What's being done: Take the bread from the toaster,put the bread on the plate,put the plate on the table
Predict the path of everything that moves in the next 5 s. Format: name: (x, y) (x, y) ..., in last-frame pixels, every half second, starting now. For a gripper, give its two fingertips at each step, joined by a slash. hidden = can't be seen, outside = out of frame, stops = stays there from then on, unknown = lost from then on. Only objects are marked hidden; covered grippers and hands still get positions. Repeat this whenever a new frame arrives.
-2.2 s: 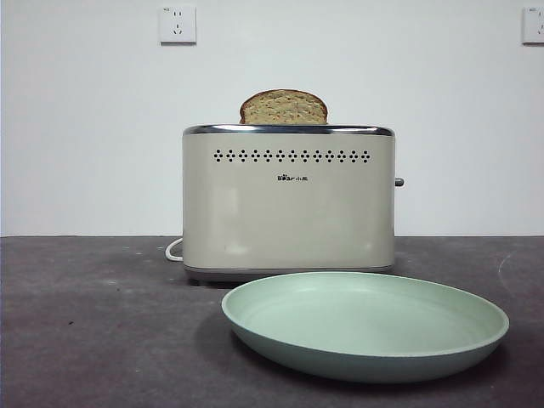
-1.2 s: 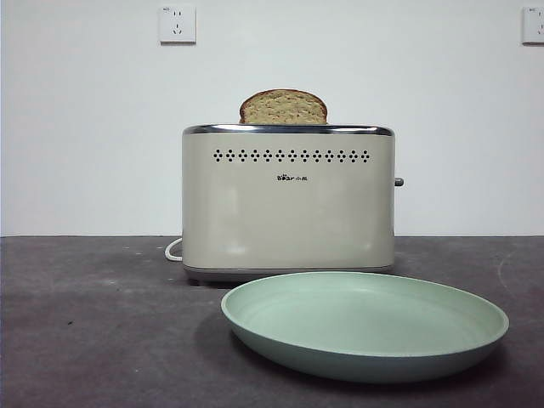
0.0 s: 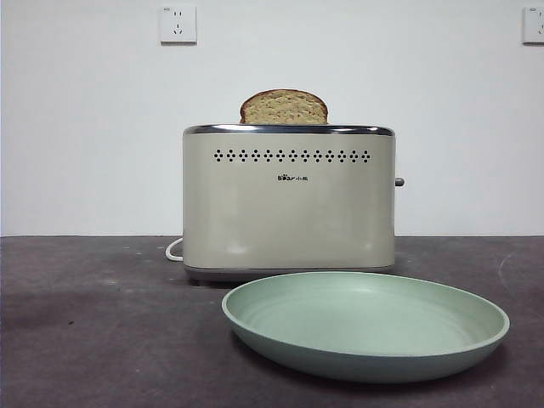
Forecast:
slice of bread: (284, 150) (284, 150) (284, 150) (284, 150) (284, 150) (284, 150) (284, 150) (284, 147) (283, 103) (260, 36) (229, 0)
left gripper: outside outside outside outside (258, 38)/(221, 63) (287, 88)/(252, 97) (281, 102)/(261, 103) (271, 101)/(266, 99) (270, 54)/(265, 52) outside outside

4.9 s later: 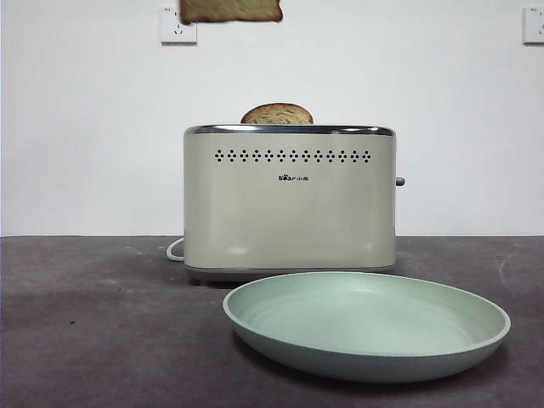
slice of bread: (229, 0) hidden (110, 28) (60, 76) (45, 78) (36, 79) (107, 16) (200, 104) (224, 163) (232, 168) (234, 168)
light green plate: (366, 326) (366, 326) (366, 326) (366, 326) (366, 326) (365, 325) (328, 220) (239, 179) (216, 184) (220, 180) (221, 179)
left gripper: outside outside outside outside outside outside outside (173, 65)/(158, 76) (196, 86)/(153, 131) (230, 22)/(170, 102) outside
right gripper: outside outside outside (476, 127)/(529, 147) (451, 256)/(491, 274) (451, 305)/(465, 310) (421, 214)/(427, 218) (354, 172)/(360, 177) (337, 172)/(343, 177) (343, 177)/(349, 181) (343, 177)/(349, 181)

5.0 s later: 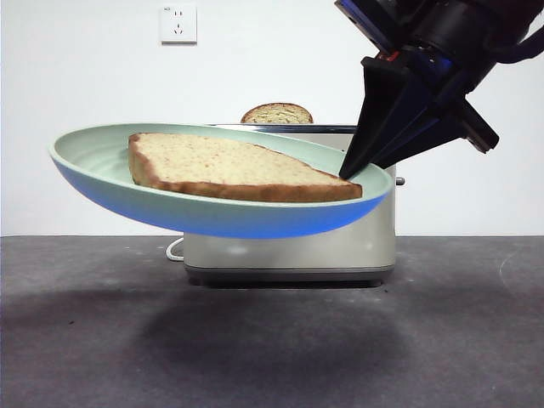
slice of bread: (234, 168) (243, 244) (259, 298) (261, 310) stops
light green plate: (221, 179) (231, 253) (251, 305) (254, 317) stops
right gripper: (343, 177)/(349, 181) (349, 235)/(355, 238) (359, 291)/(366, 295) (346, 278)/(388, 298) (418, 86)/(474, 140) outside outside outside outside outside outside

